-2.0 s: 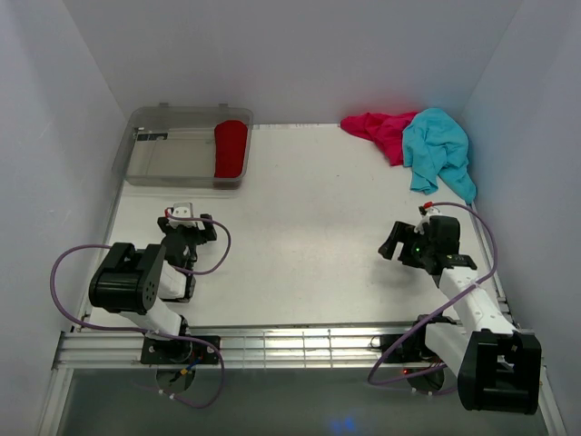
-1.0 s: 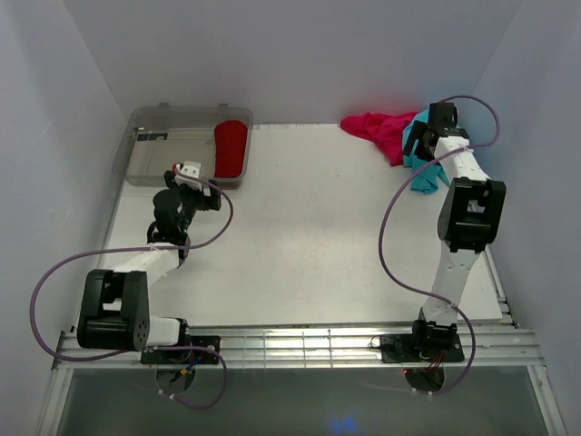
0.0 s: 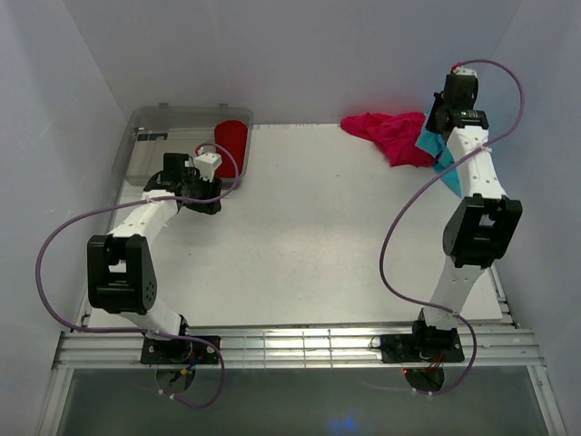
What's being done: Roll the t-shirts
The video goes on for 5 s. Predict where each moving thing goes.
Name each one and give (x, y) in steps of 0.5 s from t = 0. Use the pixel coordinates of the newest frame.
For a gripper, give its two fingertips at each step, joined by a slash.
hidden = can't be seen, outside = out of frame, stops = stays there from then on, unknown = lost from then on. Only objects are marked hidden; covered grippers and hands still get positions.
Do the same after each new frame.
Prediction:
turquoise t-shirt: (447, 151) (385, 204) (323, 258) (300, 287) (300, 287) (304, 270) (321, 200) (311, 229) (308, 238) (307, 240) (311, 236)
robot's left gripper: (206, 203)/(220, 208) (205, 179)/(225, 188) (194, 166)/(220, 177) (233, 211)/(248, 223) (259, 279)/(266, 301) (261, 266)/(261, 266) (277, 232)/(277, 232) (319, 194)/(323, 206) (276, 185)/(285, 193) (257, 197)/(269, 204) (256, 197)/(268, 205)
robot's right gripper: (434, 127)/(435, 127) (384, 54)/(384, 54) (360, 89)/(361, 89) (370, 239)/(386, 243) (333, 209)/(351, 207) (343, 218)/(343, 218) (357, 145)/(357, 145) (316, 129)/(339, 129) (356, 225)/(366, 225) (347, 271)/(350, 271) (359, 233)/(359, 233)

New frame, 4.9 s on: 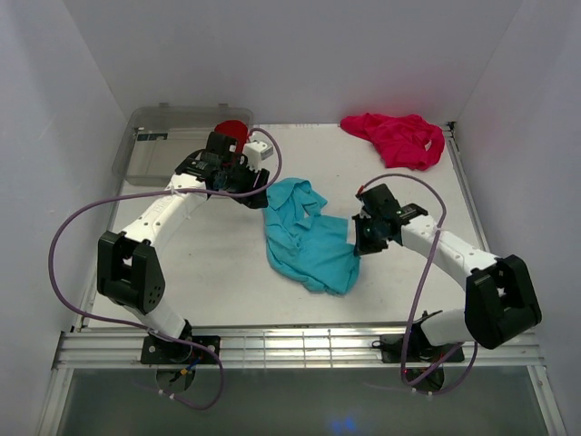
turquoise t-shirt: (308, 239) (328, 219) (332, 217) (336, 213) (354, 170) (343, 180) (353, 172) (351, 190) (347, 199) stops
robot's left gripper: (256, 197)/(268, 205) (268, 206)/(276, 216) (297, 212)/(300, 228) (287, 221)/(287, 222) (288, 161)/(288, 161) (284, 154)/(284, 154) (285, 123)/(286, 124) (274, 229)/(279, 245) (259, 192)/(268, 202) (274, 194)/(284, 204) (271, 205)/(272, 206)
robot's right gripper: (356, 252)/(356, 252) (377, 207)/(377, 207) (399, 215)/(399, 215) (415, 204)/(415, 204) (446, 140)/(446, 140) (428, 132)/(428, 132) (439, 128)/(439, 128) (418, 211)/(418, 211) (417, 206)/(417, 206) stops

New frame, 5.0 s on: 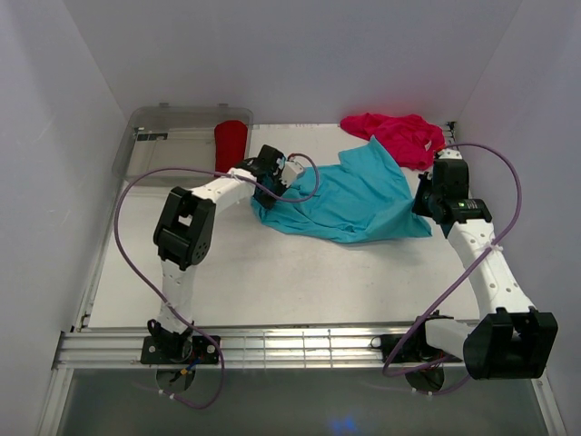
turquoise t-shirt: (347, 199) (350, 195) (348, 175) (347, 155) (348, 137) (341, 194) (333, 213) (333, 213) (333, 212) (374, 186) (360, 199)
robot's left gripper: (271, 205)/(272, 206) (242, 172)/(242, 172) (182, 127)/(182, 127) (193, 117)/(193, 117) (208, 79)/(208, 79) (231, 217)/(231, 217) (226, 234)/(226, 234) (227, 233)/(227, 233) (227, 230)/(227, 230) (220, 177)/(220, 177) (193, 114)/(193, 114)
robot's right gripper: (418, 204)/(418, 204) (425, 204)/(425, 204) (468, 157)/(468, 157) (471, 148)/(471, 148) (505, 83)/(505, 83) (418, 254)/(422, 257) (403, 257)/(419, 268) (406, 264)/(414, 269) (412, 267)/(412, 267) (498, 168)/(498, 168) (568, 156)/(568, 156)

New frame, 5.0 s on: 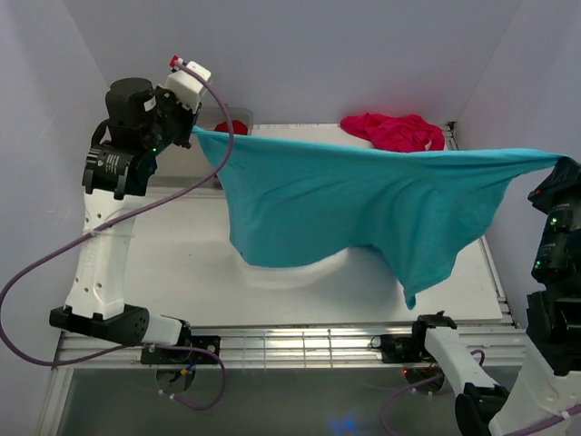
turquoise t-shirt: (360, 200) (359, 142) (373, 108) (342, 192) (326, 229) (323, 236) (320, 240) stops
robot's left gripper: (193, 114)/(193, 114) (213, 92)/(213, 92) (211, 83)/(211, 83) (227, 192)/(227, 192) (220, 262)/(220, 262) (216, 271)/(216, 271) (212, 282)/(214, 286) (219, 220)/(221, 221) (223, 214)/(237, 222) (231, 219)/(237, 222) (233, 220)/(233, 220)
robot's right gripper: (568, 156)/(568, 156) (513, 67)/(513, 67) (553, 78)/(553, 78) (477, 209)/(477, 209) (435, 249)/(435, 249) (417, 269)/(417, 269) (411, 274)/(413, 276) (425, 228)/(427, 229) (397, 204)/(416, 209) (388, 202)/(397, 204) (405, 203)/(405, 203)

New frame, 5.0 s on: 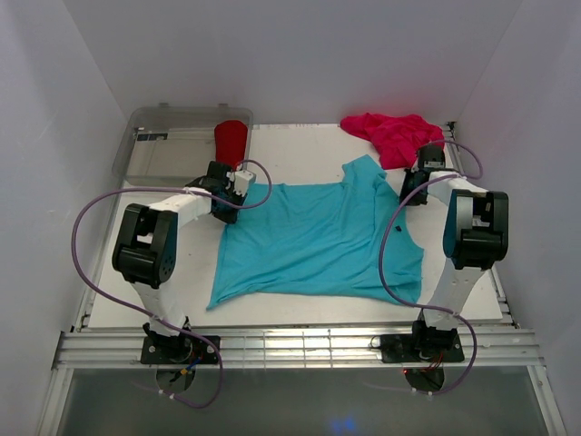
turquoise t-shirt: (320, 240) (323, 237) (323, 237) (323, 237) (323, 237) (323, 237) (323, 237) (324, 236) (326, 234) (327, 229) (327, 225)
robot's left gripper: (234, 220)/(234, 220) (230, 220)/(230, 220) (222, 222)/(234, 228) (218, 223)/(224, 231) (210, 284)/(215, 298) (217, 294)/(220, 308) (216, 295)/(218, 307) (218, 298)/(218, 298) (224, 272)/(224, 272) (226, 257)/(226, 257) (221, 250)/(221, 250)
robot's right gripper: (402, 203)/(402, 203) (418, 208)/(418, 208) (422, 202)/(437, 207) (430, 221)/(443, 227) (412, 270)/(424, 278) (407, 273)/(418, 282) (406, 274)/(415, 282) (415, 275)/(415, 275) (424, 248)/(424, 248) (414, 224)/(414, 224) (412, 210)/(412, 210)

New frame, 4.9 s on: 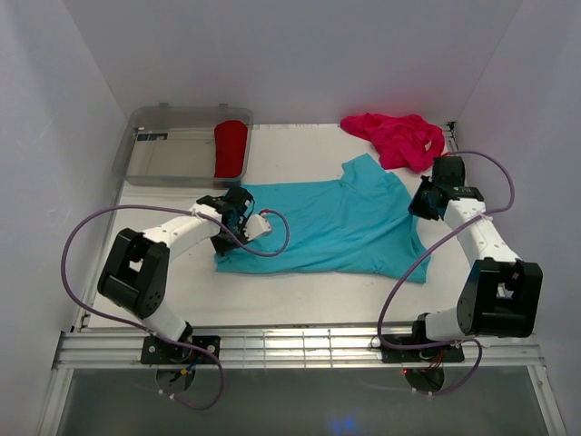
turquoise t-shirt: (327, 225) (327, 224) (327, 224) (327, 223) (327, 223) (327, 223) (325, 225) (320, 236) (314, 248) stops
robot's left gripper: (221, 252)/(221, 252) (222, 249)/(222, 249) (217, 237)/(222, 247) (215, 224)/(221, 233) (224, 253)/(230, 269) (227, 257)/(228, 261) (221, 263)/(221, 263) (203, 278)/(203, 278) (193, 283)/(196, 300) (191, 233)/(197, 241) (204, 273)/(210, 279)
robot's right gripper: (412, 211)/(412, 211) (405, 204)/(405, 204) (399, 202)/(412, 207) (430, 223)/(438, 228) (415, 271)/(423, 276) (415, 262)/(423, 268) (420, 270)/(420, 270) (423, 273)/(423, 273) (413, 278)/(428, 297) (414, 238)/(426, 246) (387, 242)/(399, 247)

